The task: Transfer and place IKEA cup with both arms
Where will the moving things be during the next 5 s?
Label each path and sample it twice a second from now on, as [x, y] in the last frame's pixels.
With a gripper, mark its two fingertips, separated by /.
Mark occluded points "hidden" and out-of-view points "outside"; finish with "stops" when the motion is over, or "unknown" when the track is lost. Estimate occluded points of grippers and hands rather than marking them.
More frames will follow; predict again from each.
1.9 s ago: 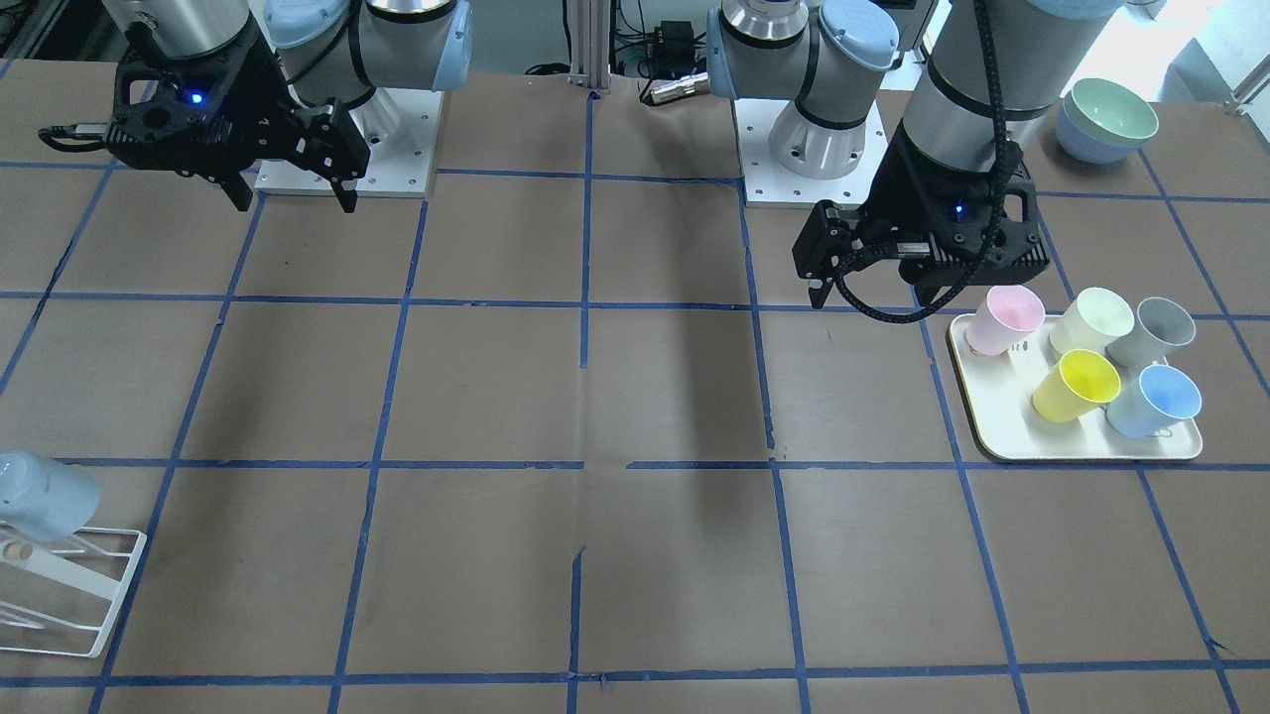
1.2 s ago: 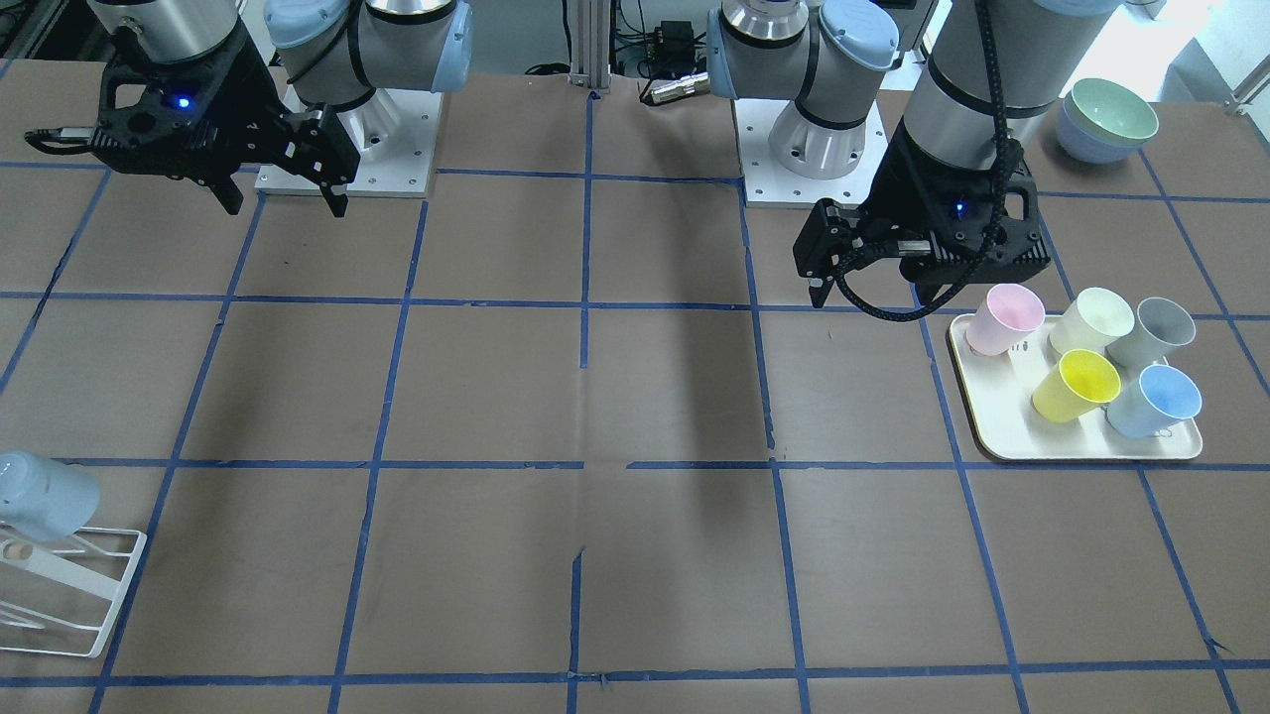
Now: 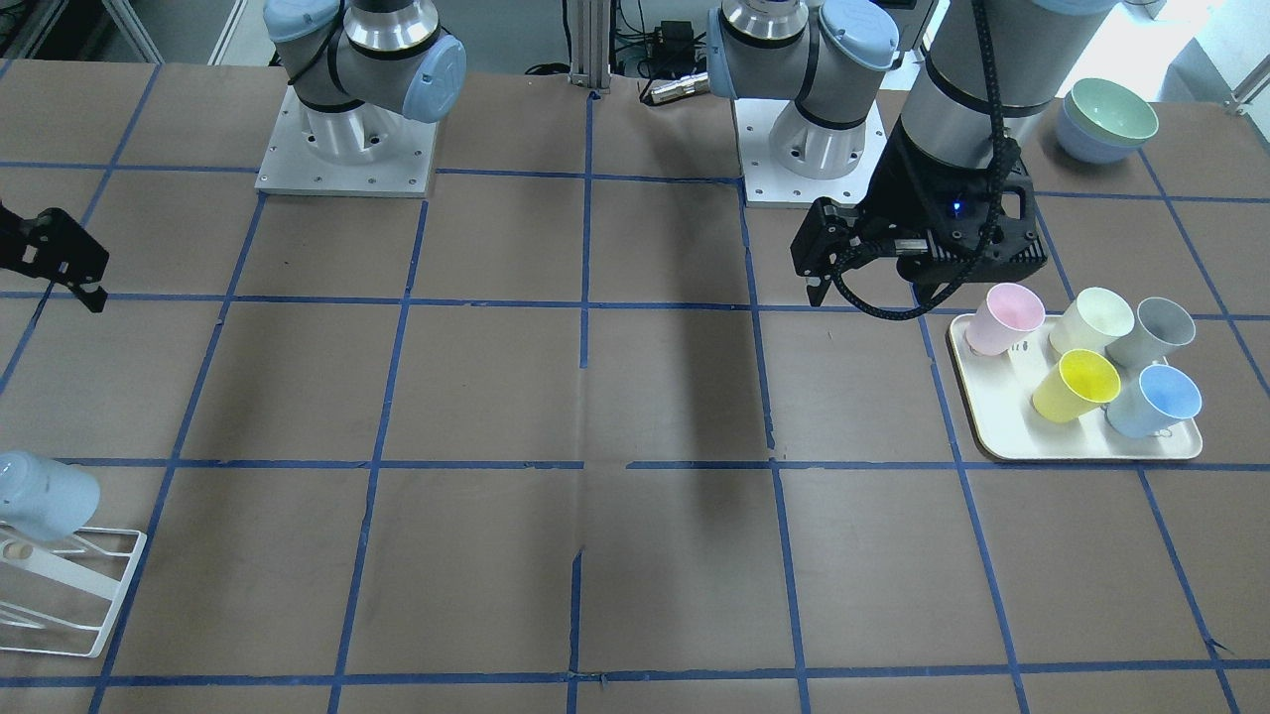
light blue cup: [44, 496] [44, 496] [44, 496] [44, 496] [44, 496] [41, 499] [38, 503] [23, 491] [7, 476] [102, 425] [246, 358]
robot's right gripper: [100, 304]/outside [48, 391]/outside [64, 429]/outside [68, 451]/outside [68, 463]/outside [61, 474]/outside [53, 477]/outside [45, 475]/outside [10, 456]/outside outside [143, 340]/[73, 361]

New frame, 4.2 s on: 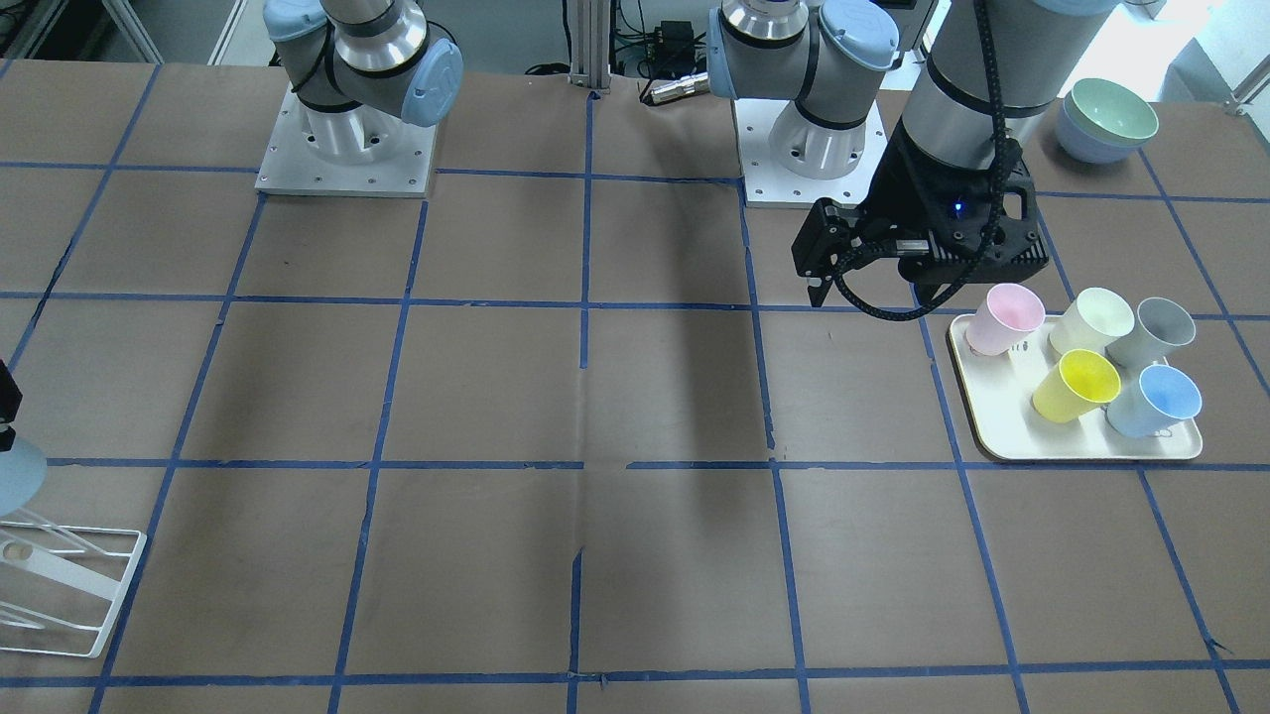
light blue cup: [2, 472] [146, 405] [290, 337] [434, 269] [569, 196] [616, 171] [642, 166] [648, 176] stops
robot's left gripper: [914, 298]/[817, 299] [915, 300]/[818, 298] [916, 300]/[818, 298] [923, 305]/[831, 300] [966, 310]/[895, 292] [933, 318]/[897, 285] [869, 308]/[853, 252] [788, 259]/[780, 179] [739, 215]/[730, 134] [715, 190]/[703, 109] [693, 170]/[679, 82]
robot's right gripper: [3, 442]/outside [16, 395]/outside [218, 310]/[153, 337] [456, 234]/[406, 275] [561, 157]/[531, 214] [588, 125]/[585, 181] [625, 147]/[627, 192] [631, 169]/[628, 207] [631, 165]/[629, 203] stops

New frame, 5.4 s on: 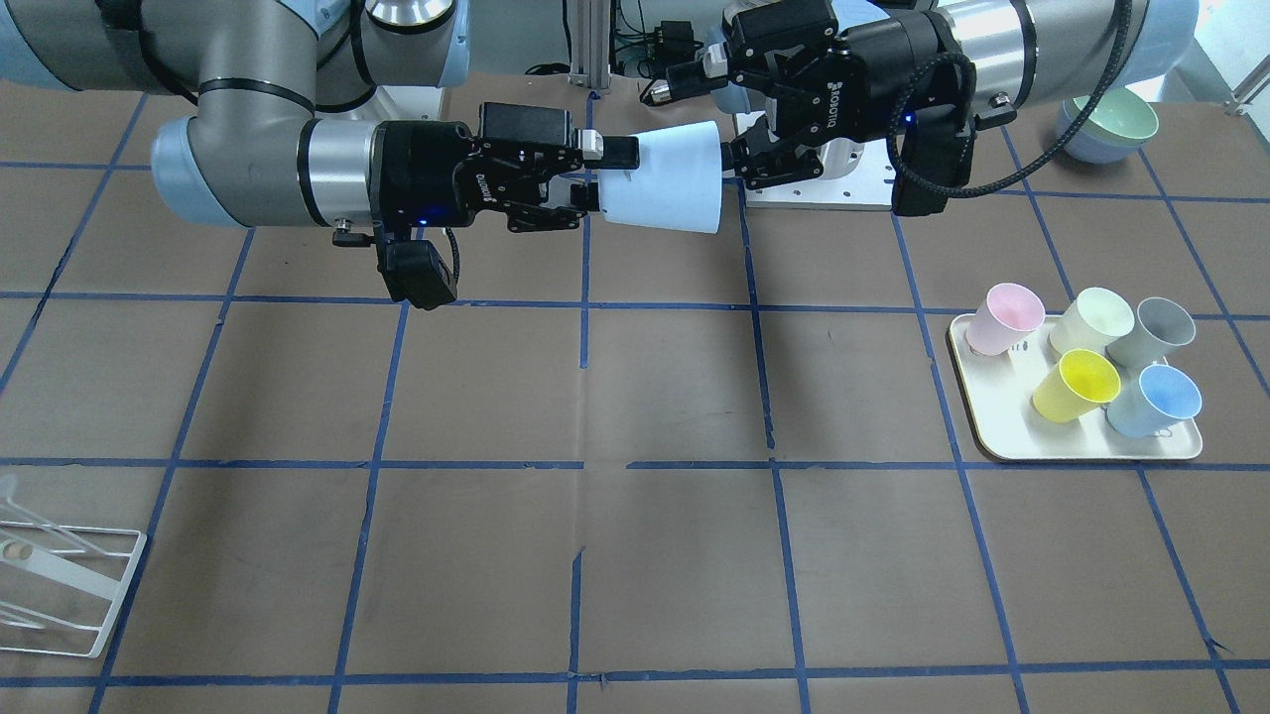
light blue cup: [661, 177] [663, 178] [670, 179] [673, 180] [774, 259] [867, 300] [957, 333] [1016, 360] [1015, 374] [1014, 389] [1016, 388]
robot's left gripper: [681, 164]/[668, 79] [666, 145]/[663, 127] [671, 143]/[670, 138] [675, 147]/[674, 142] [755, 234]/[753, 232] [892, 303]/[889, 302] [991, 325]/[988, 324] [999, 353]/[996, 353] [995, 370]/[992, 370] [1003, 376]/[999, 376] [1040, 377]/[991, 377]
robot's right gripper: [639, 160]/[636, 197] [639, 159]/[636, 197] [635, 159]/[632, 202] [589, 178]/[592, 229] [503, 233]/[506, 269] [471, 265]/[437, 277] [387, 239]/[325, 229] [315, 226]/[232, 201] [348, 235]/[258, 212] [348, 237]/[256, 221] [346, 238]/[254, 224]

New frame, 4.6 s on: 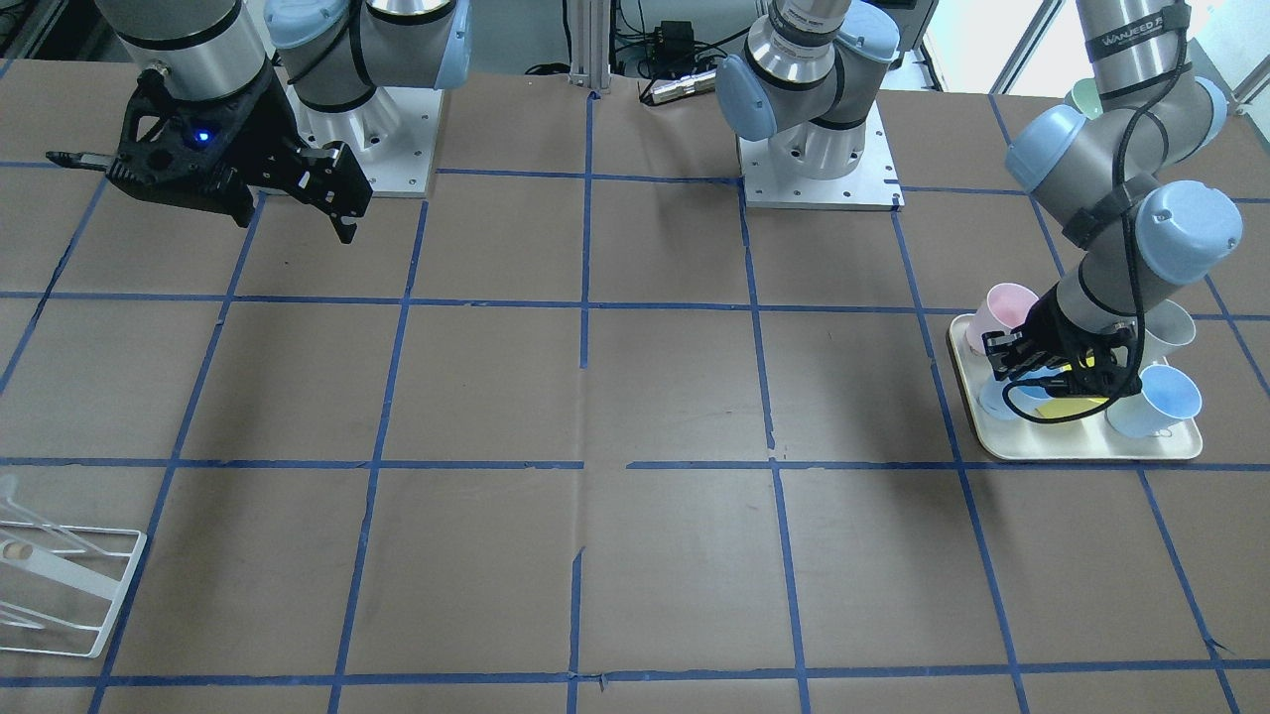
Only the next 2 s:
robot's left gripper: [1006, 376]/[997, 376] [1047, 375]/[992, 376] [1037, 341]/[955, 344] [940, 302]/[850, 298] [884, 278]/[792, 270]

